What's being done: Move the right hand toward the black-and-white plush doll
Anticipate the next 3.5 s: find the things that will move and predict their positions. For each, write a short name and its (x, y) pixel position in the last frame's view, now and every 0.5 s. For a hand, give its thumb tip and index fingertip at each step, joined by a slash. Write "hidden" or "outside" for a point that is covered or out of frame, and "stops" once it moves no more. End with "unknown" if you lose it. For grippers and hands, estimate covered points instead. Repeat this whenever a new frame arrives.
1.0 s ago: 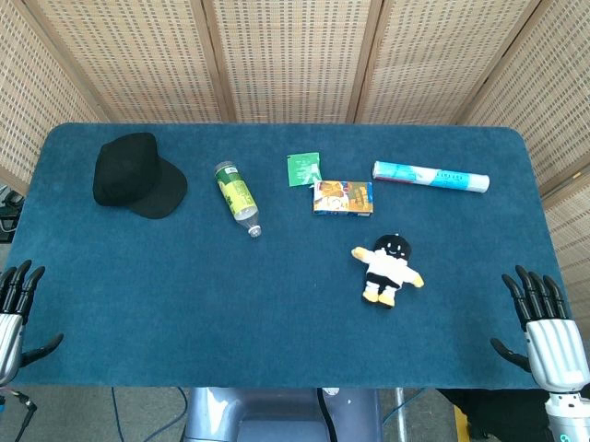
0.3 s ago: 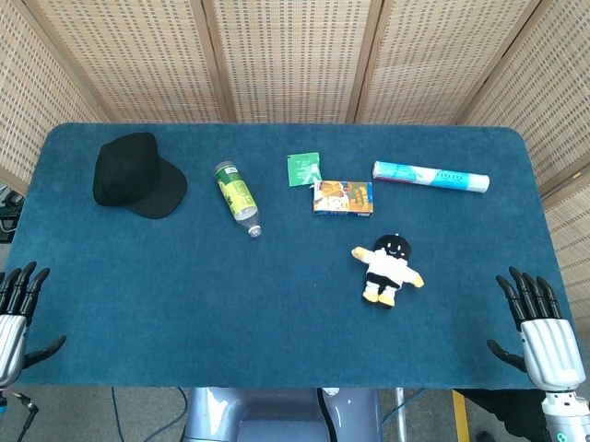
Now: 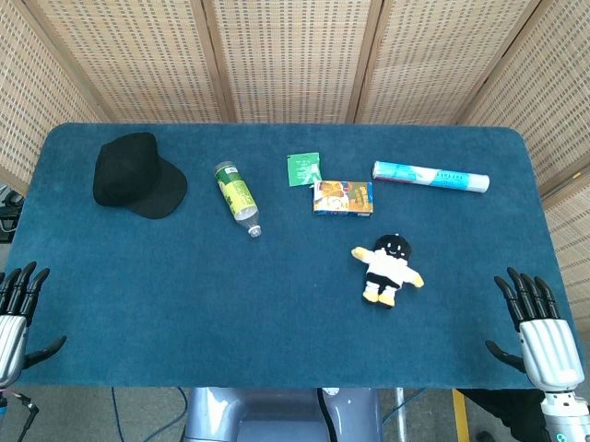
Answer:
right robot hand: (487, 342)/(495, 278) (480, 341)/(486, 282) (452, 322)/(454, 272) (427, 313)/(431, 266) (417, 306)/(422, 266) (411, 299)/(417, 263) (413, 294)/(419, 259) (412, 292)/(417, 258)

